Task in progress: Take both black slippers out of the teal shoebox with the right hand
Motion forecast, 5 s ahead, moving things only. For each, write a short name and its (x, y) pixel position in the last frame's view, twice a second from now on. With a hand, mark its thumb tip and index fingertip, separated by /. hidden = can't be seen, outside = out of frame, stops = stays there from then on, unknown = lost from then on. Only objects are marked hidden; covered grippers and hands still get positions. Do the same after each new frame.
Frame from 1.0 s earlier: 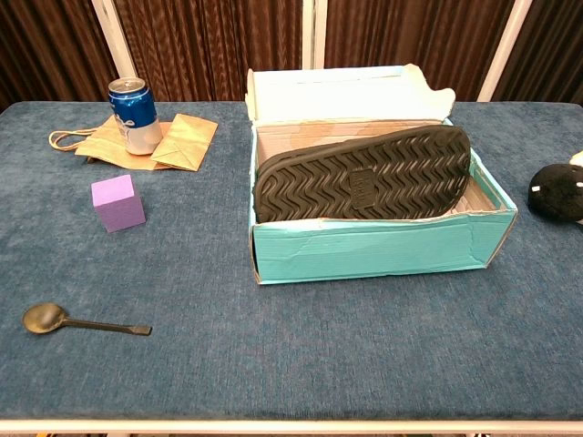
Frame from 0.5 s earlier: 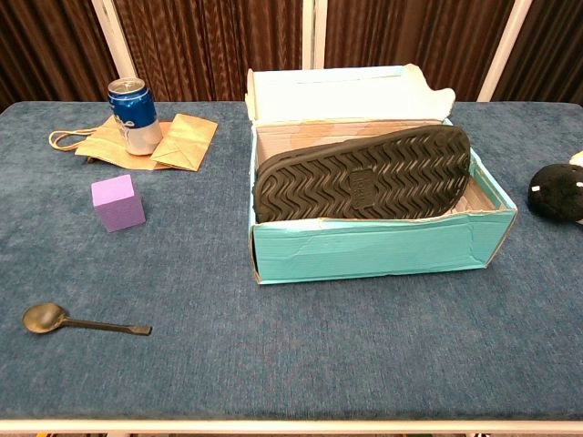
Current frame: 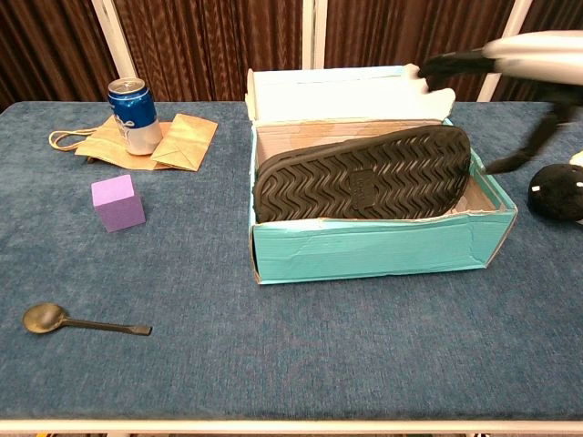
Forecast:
black slipper: (364, 180) (356, 188) (353, 144) (345, 99) (301, 220) (258, 268) (231, 278) (233, 290) stops
five-fingered robot hand: (486, 169)/(419, 75) (370, 204)/(305, 146) (359, 159)/(332, 102) (362, 127)/(343, 46) (346, 260)/(303, 171) (321, 301)/(246, 227) (304, 248)/(223, 153) (343, 156)/(274, 60) (343, 189)/(283, 119) (335, 198)/(278, 129) (328, 199)/(285, 149)

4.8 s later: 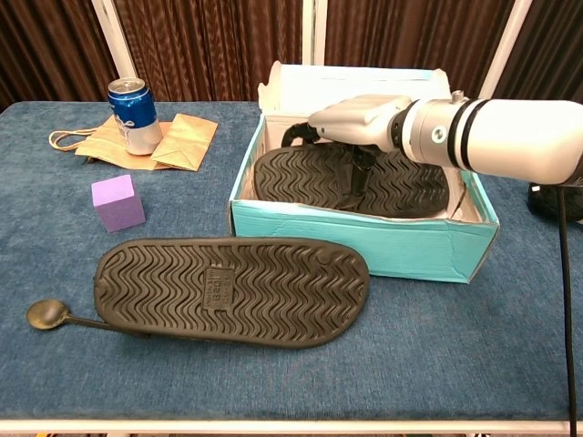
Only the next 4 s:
black slipper: (351, 181) (359, 185) (331, 115) (405, 27) (495, 72) (562, 123) (537, 202) (514, 275) (506, 283)
five-fingered robot hand: (335, 208)/(283, 149) (317, 187)/(288, 148) (312, 113)/(288, 66) (424, 62)/(405, 5) outside outside (569, 205)/(521, 178) (569, 216)/(489, 184) outside

